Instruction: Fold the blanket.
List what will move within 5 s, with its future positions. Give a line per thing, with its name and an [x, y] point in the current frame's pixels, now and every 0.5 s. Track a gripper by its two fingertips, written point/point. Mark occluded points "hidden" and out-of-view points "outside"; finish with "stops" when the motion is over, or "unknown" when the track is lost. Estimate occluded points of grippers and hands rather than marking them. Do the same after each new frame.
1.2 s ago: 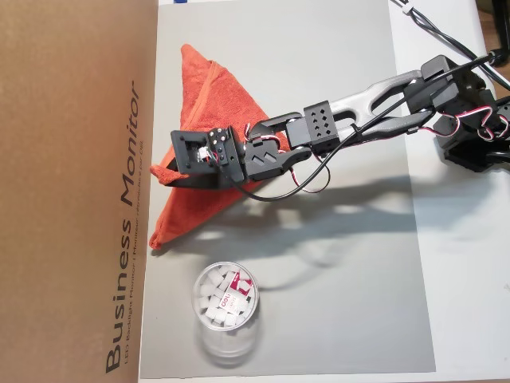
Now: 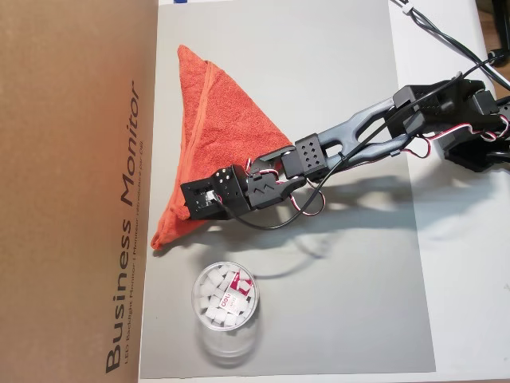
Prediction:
gripper: [181, 215]/[180, 213] [176, 216]/[171, 201] [177, 228]/[171, 206] [182, 246]/[177, 225] [180, 261]/[177, 248] [174, 240]/[168, 225] [182, 221]/[182, 220] [191, 139]/[191, 139] [225, 45]/[225, 44] [262, 37]/[262, 37] [291, 63]/[291, 63]

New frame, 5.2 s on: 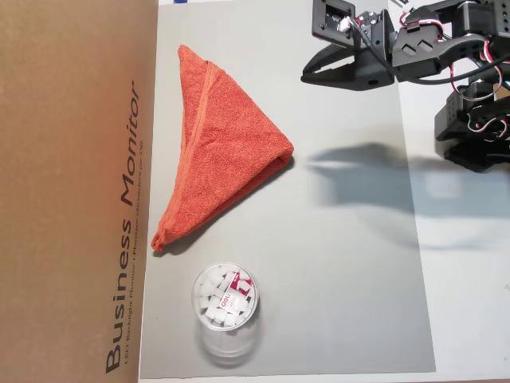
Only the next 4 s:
gripper: [301, 76]/[301, 76] [326, 102]/[326, 102] [340, 119]/[340, 119] [347, 129]/[347, 129] [346, 133]/[346, 133] [370, 143]/[370, 143] [376, 143]/[376, 143] stops

